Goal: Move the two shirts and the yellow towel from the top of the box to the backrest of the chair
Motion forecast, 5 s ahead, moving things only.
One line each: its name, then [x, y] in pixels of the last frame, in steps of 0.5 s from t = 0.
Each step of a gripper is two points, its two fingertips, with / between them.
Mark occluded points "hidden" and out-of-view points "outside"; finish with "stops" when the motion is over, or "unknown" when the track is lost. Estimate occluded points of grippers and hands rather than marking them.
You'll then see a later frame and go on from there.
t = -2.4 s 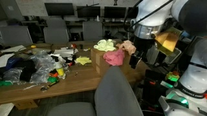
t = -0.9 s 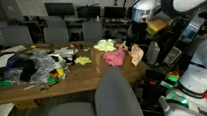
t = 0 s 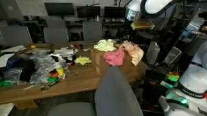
pink shirt: [114, 57] [114, 57] [114, 57] [114, 57] [114, 57] [115, 58] [115, 59] [115, 59] [116, 58] [118, 58] [120, 54]
gripper: [128, 41]/[119, 43] [121, 46]/[112, 48] [121, 51]/[112, 54] [119, 55]/[110, 58] [118, 56]/[109, 59] [119, 59]/[110, 61] [116, 61]/[113, 62] [117, 60]/[116, 61] [121, 55]/[121, 56] [123, 49]/[122, 50] [123, 41]/[122, 42]

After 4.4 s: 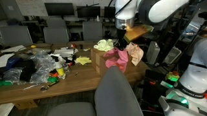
pink shirt: [118, 59] [120, 55] [114, 54] [104, 55] [94, 56] [101, 63] [109, 68] [116, 74] [120, 78] [124, 83] [127, 87]
gripper: [123, 51]/[122, 51] [123, 43]/[122, 44] [118, 35]/[117, 36] [109, 29]/[108, 31] [99, 26]/[98, 28] [102, 37]/[101, 39] [111, 47]/[110, 48] [121, 54]/[121, 55] [126, 60]/[126, 61] [128, 66]/[129, 67] [132, 74]/[132, 75]

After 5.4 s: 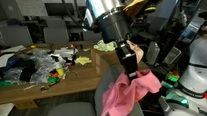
pink shirt: [128, 92] [128, 97] [127, 99] [127, 99] [128, 98] [133, 100] [139, 102] [145, 104] [149, 106] stops
gripper: [134, 82]/[135, 83] [135, 88]/[136, 89] [138, 89]/[139, 91] [140, 88]/[140, 89] [142, 85]/[143, 86] [154, 87]/[154, 87] [166, 92]/[166, 94] [171, 96]/[173, 98] [167, 90]/[175, 101] [160, 83]/[166, 97] [150, 65]/[148, 73]

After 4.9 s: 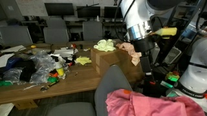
gripper: [152, 71]/[151, 80] [146, 54]/[141, 60] [140, 44]/[131, 48] [135, 36]/[125, 37] [137, 34]/[126, 34] [141, 37]/[130, 37] [135, 42]/[125, 41] [136, 47]/[127, 46] [137, 47]/[128, 47] [135, 46]/[127, 45] [135, 49]/[127, 49]

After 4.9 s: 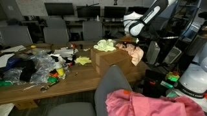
peach shirt: [133, 52] [133, 52] [133, 53] [133, 54] [130, 56] [129, 58] [133, 58] [141, 63] [142, 65] [141, 64] [140, 63]
gripper: [135, 48]/[127, 48] [136, 51]/[128, 50] [134, 51]/[130, 51] [132, 52]/[131, 52] [129, 52]/[128, 52] [131, 49]/[130, 49] [136, 45]/[134, 45] [145, 46]/[144, 47] [148, 48]/[147, 48] [145, 46]/[145, 48] [141, 43]/[141, 45]

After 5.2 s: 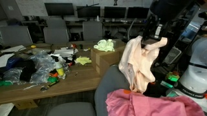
peach shirt: [139, 63] [136, 66] [129, 68] [124, 71] [122, 77] [121, 82] [121, 85] [120, 85] [118, 88] [116, 90] [116, 90]
gripper: [140, 44]/[140, 46] [135, 50]/[135, 52] [123, 53]/[123, 55] [115, 58]/[115, 60] [115, 65]/[115, 67] [115, 74]/[115, 75] [115, 78]/[115, 80] [115, 74]/[115, 81] [114, 69]/[114, 84] [113, 66]/[113, 80] [110, 47]/[106, 58]

